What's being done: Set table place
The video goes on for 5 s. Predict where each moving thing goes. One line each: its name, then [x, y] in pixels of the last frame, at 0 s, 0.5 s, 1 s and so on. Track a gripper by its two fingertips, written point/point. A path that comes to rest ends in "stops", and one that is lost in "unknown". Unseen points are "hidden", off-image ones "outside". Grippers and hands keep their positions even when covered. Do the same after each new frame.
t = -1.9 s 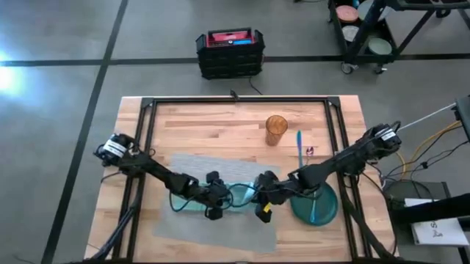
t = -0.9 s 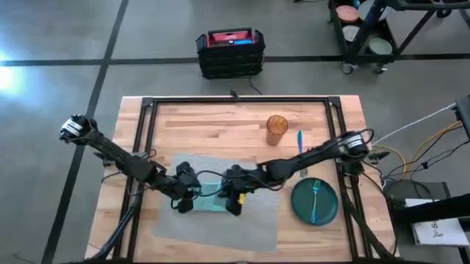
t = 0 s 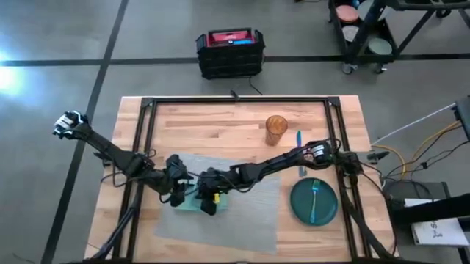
left gripper: [191, 187]/[190, 194] [191, 187]/[190, 194] [190, 186]/[189, 194] [190, 188]/[189, 195] [184, 191]/[188, 199] [181, 190]/[184, 199] [181, 191]/[185, 199] stops
right gripper: [192, 191]/[192, 194] [192, 191]/[192, 194] [192, 189]/[194, 197] [200, 188]/[204, 204] [209, 193]/[209, 203] [214, 197]/[214, 205] stops

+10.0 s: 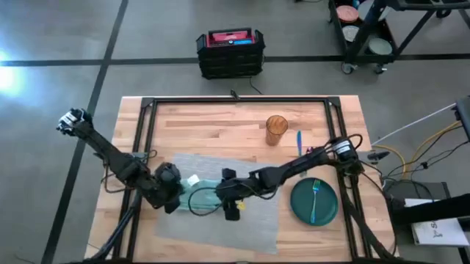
left gripper: [180, 189]/[181, 201] [184, 193]/[184, 203] [183, 193]/[182, 204] [184, 195]/[183, 205] [187, 194]/[186, 202] [196, 191]/[196, 195] [216, 186]/[214, 191] [222, 183]/[221, 194] [221, 180]/[220, 192] [220, 184]/[219, 188] [217, 178]/[216, 181]
right gripper: [217, 193]/[217, 201] [214, 191]/[214, 199] [220, 190]/[220, 198] [213, 192]/[213, 200] [223, 188]/[223, 197] [242, 191]/[242, 199] [248, 195]/[247, 203] stops

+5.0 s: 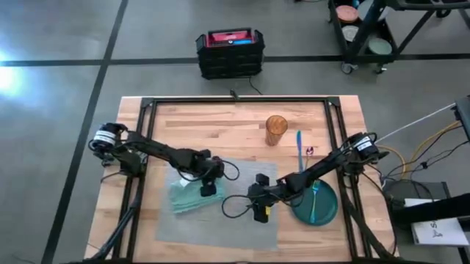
mint green cloth napkin: [197, 194] [186, 191] [178, 195] [175, 197] stops
left gripper: [217, 178]/[216, 181] [201, 173]/[200, 176] [189, 176]/[188, 178] [183, 176]/[181, 178] [179, 175]/[175, 177] [173, 186]/[168, 193] [166, 204]/[160, 220] [168, 214]/[164, 225] [171, 213]/[168, 222] [175, 214]/[172, 223] [177, 214]/[175, 222]

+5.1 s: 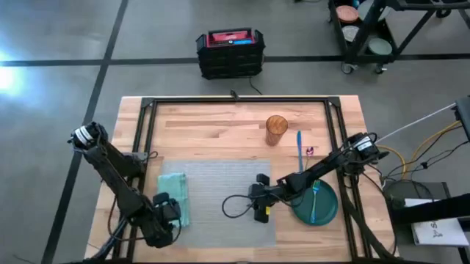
left gripper: [177, 213]/[175, 221] [173, 210]/[171, 218] [172, 207]/[170, 215] [175, 201]/[173, 210] [187, 205]/[185, 214] [191, 211]/[189, 220] [189, 214]/[187, 223] [189, 214]/[187, 222] [193, 198]/[192, 208] [194, 178]/[197, 187] [195, 174]/[198, 184]
right gripper: [250, 197]/[249, 205] [250, 197]/[249, 205] [250, 197]/[249, 205] [250, 197]/[249, 205] [250, 197]/[249, 205] [250, 197]/[249, 205] [250, 197]/[249, 205] [249, 196]/[248, 204] [243, 193]/[242, 204] [239, 183]/[238, 196] [250, 164]/[248, 176]

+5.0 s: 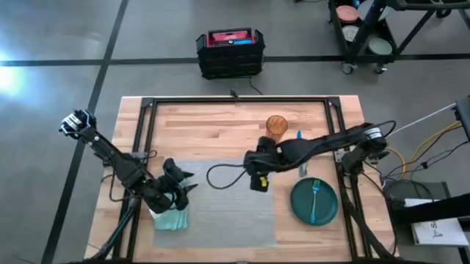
shiny blue fork: [314, 201] [314, 201] [314, 201] [314, 201] [315, 201] [315, 201] [315, 200] [295, 197] hidden hidden hidden
left gripper: [195, 174]/[198, 184] [195, 175]/[198, 184] [196, 176]/[199, 183] [197, 177]/[200, 184] [197, 177]/[201, 184] [198, 177]/[201, 184] [198, 177]/[201, 184] [198, 177]/[201, 184] [194, 190]/[196, 197] [193, 199]/[195, 207] [199, 198]/[201, 204]
right gripper: [250, 164]/[248, 176] [282, 160]/[276, 170] [306, 174]/[299, 181] [316, 196]/[307, 199] [317, 198]/[310, 200] [317, 200]/[312, 202] [316, 200]/[313, 201] [296, 195]/[293, 197] [257, 198]/[255, 201] [226, 196]/[224, 199] [210, 183]/[209, 186]

